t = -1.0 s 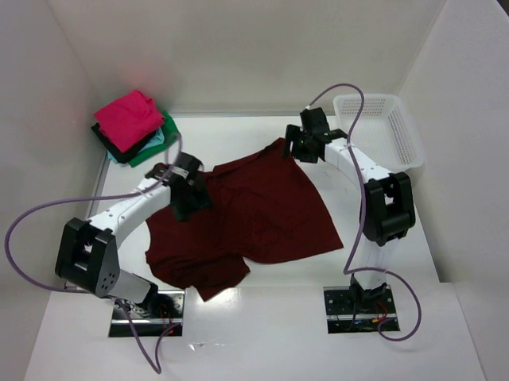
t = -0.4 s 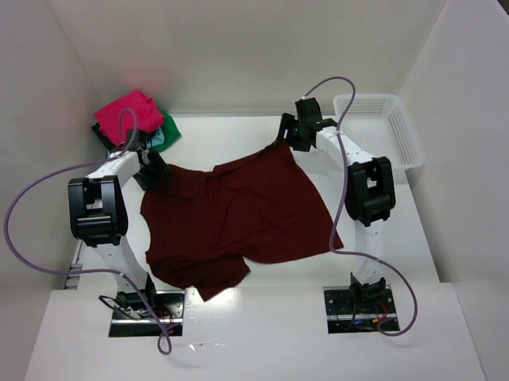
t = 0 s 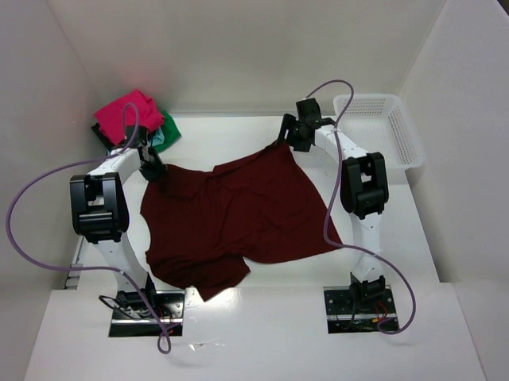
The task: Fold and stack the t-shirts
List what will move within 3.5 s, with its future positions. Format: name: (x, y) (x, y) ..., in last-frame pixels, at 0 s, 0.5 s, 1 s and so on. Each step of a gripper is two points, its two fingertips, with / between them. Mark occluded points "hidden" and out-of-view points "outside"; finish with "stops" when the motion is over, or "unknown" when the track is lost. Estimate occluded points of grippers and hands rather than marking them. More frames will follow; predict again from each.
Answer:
dark red t-shirt: (233, 215) (233, 215) (233, 215) (233, 215) (236, 211) (242, 198) stops
robot's left gripper: (161, 179)/(166, 175) (156, 185)/(167, 179) (160, 186)/(165, 183) (163, 186)/(165, 185) (161, 163)/(161, 163) (167, 126)/(167, 126) (172, 108)/(172, 108) (173, 119)/(173, 119)
robot's right gripper: (277, 143)/(294, 148) (276, 137)/(292, 142) (275, 136)/(290, 141) (282, 141)/(283, 141) (289, 128)/(289, 128) (307, 122)/(307, 122) (310, 120)/(310, 120) (312, 127)/(312, 127)

